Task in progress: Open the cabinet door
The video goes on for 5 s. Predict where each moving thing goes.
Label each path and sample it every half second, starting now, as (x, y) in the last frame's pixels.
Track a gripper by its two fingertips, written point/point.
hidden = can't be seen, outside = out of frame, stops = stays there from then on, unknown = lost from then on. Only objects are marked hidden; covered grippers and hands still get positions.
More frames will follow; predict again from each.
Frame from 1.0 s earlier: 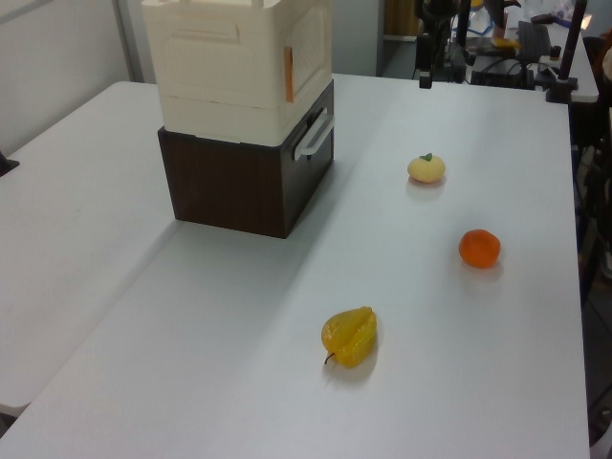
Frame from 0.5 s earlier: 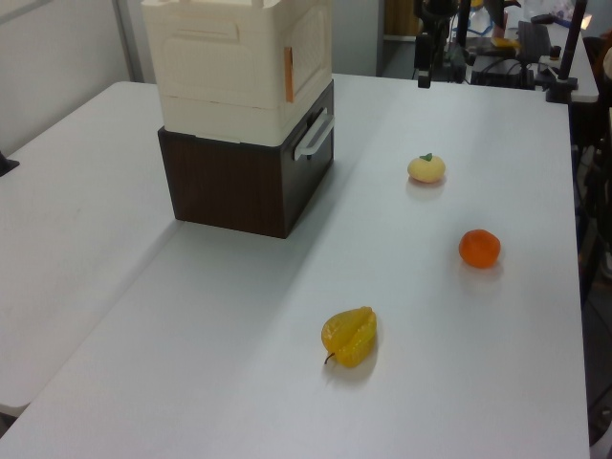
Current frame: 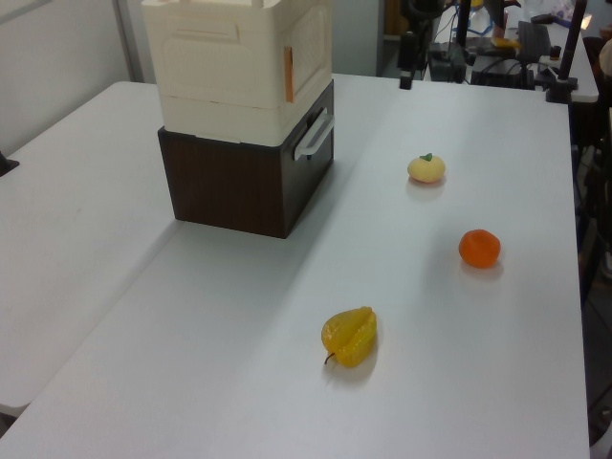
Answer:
cream cabinet door with copper handle: (304, 55) (304, 55) (304, 55) (304, 55) (304, 55) (304, 55) (305, 56) (309, 56) (317, 57) (323, 57) (326, 57)
gripper: (421, 71)/(409, 89) (362, 70)/(350, 88) (327, 57)/(312, 75) (305, 67)/(289, 87) (296, 67)/(288, 76) (293, 71)/(288, 75) (292, 72)/(289, 75) (307, 73)/(304, 76) (332, 73)/(321, 84) (358, 43)/(339, 62) (333, 6)/(312, 20)

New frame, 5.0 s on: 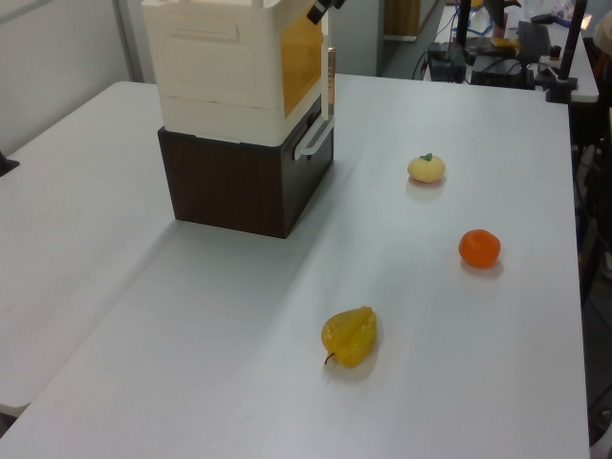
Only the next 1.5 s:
cream cabinet door with copper handle: (326, 57) (329, 57) (343, 56) (364, 50)
gripper: (335, 7)/(314, 21) (313, 20)/(292, 34) (331, 33)/(310, 49) (383, 33)/(365, 54)

